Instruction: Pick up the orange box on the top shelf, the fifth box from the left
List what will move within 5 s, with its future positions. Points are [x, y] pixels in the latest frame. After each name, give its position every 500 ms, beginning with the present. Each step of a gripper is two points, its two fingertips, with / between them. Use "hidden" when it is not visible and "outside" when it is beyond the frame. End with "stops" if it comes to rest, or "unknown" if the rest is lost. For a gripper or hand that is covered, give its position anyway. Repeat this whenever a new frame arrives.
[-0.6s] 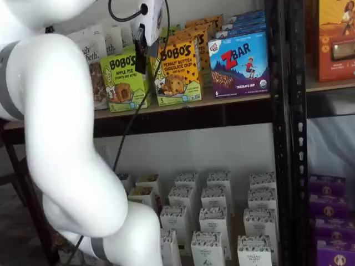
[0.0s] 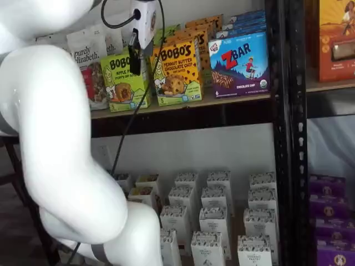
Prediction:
gripper: [137, 72]/[148, 55] [133, 68]/[145, 52] [144, 54]/[155, 38] [156, 44]/[166, 26] [161, 47]/[170, 28] [166, 51]/[174, 31] [168, 54]/[176, 35] [169, 58]/[177, 41] [173, 63]/[180, 48] [174, 67]/[181, 52] [174, 69]/[181, 53]

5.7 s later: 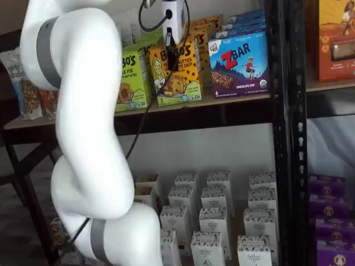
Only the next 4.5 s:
orange Bobo's peanut butter box: [176, 72] [176, 72] [176, 72] [176, 72] [175, 72] [174, 71] [173, 71] [172, 70] [168, 69] [166, 68]
gripper: [175, 67]/[180, 56] [175, 68]/[180, 56] [175, 67]/[180, 56] [175, 68]/[179, 56] [175, 67]/[178, 59] [175, 68]/[178, 60] [173, 68]/[176, 61] [172, 68]/[175, 61] [167, 64]/[170, 58] [164, 65]/[168, 58]

